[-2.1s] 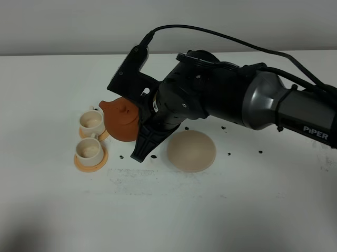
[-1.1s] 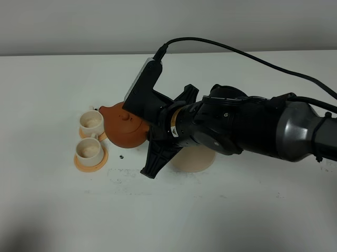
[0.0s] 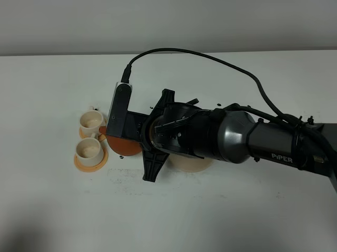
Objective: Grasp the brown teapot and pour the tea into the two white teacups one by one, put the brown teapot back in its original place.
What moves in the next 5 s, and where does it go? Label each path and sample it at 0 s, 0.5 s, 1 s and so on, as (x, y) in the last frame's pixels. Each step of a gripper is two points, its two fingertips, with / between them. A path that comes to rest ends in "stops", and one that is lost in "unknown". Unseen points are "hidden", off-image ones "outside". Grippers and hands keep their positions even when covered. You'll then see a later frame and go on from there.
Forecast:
brown teapot: (127, 136) (125, 134) (123, 133) (121, 131) (121, 132) (120, 134) (117, 134) (115, 133) (114, 131) (113, 129) (113, 128)
black robot gripper: (147, 143)/(149, 138) (146, 141)/(147, 135) (144, 139)/(145, 133) (142, 137)/(142, 131) (142, 137)/(141, 132) (141, 137)/(140, 132) (139, 137)/(137, 132) (137, 136)/(135, 130) (136, 134)/(134, 129) (135, 132)/(133, 127) (135, 131)/(132, 126)

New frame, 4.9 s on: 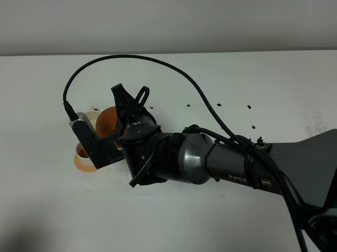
brown teapot: (113, 128) (113, 125) (113, 123) (112, 122) (113, 121) (114, 124) (116, 128) (110, 157) (125, 167) (128, 160) (134, 107)
black robot gripper: (135, 131)/(132, 127) (135, 129)/(132, 124) (135, 127)/(132, 123) (135, 126)/(131, 121) (135, 125)/(132, 121) (137, 129)/(136, 124) (140, 132)/(140, 127) (130, 171)/(134, 166) (143, 180)/(146, 176) (146, 173)/(150, 168) (152, 117)/(155, 112)

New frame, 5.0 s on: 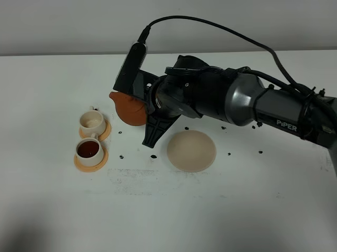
brown teapot: (134, 107) (120, 103) (122, 100) (120, 109) (117, 103) (117, 103) (116, 101) (115, 100) (114, 99) stops
black robot gripper: (152, 117)/(155, 112) (140, 111)/(142, 105) (142, 106)/(143, 100) (140, 114)/(140, 108) (138, 107)/(137, 101) (138, 105)/(137, 100) (138, 104)/(135, 99) (136, 102)/(134, 98) (135, 102)/(132, 97) stops

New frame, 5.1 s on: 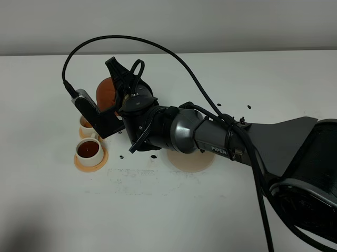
brown teapot: (113, 98) (111, 97) (109, 96) (108, 95) (106, 93) (105, 93) (103, 92) (103, 92) (105, 89) (108, 85) (113, 85)
black robot gripper: (134, 100)/(130, 96) (132, 99)/(129, 95) (131, 97)/(127, 94) (129, 96)/(126, 93) (128, 95)/(124, 91) (127, 94)/(122, 90) (126, 93)/(121, 90) (125, 93)/(121, 89) (128, 90)/(124, 87) (131, 88)/(129, 83) (135, 90)/(135, 85)

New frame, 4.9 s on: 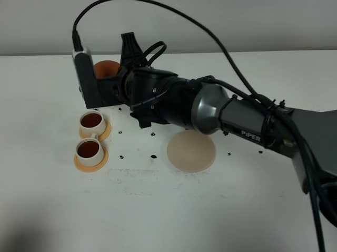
brown teapot: (110, 82) (123, 94) (133, 110) (144, 107) (171, 105) (190, 133) (193, 144) stops
black robot gripper: (133, 86)/(132, 81) (141, 104)/(144, 99) (148, 123)/(153, 118) (160, 121)/(164, 116) (185, 124)/(190, 119) (201, 154)/(207, 151) (202, 164)/(210, 160) (198, 166)/(213, 158) (240, 170)/(256, 159) (299, 174)/(316, 160) outside

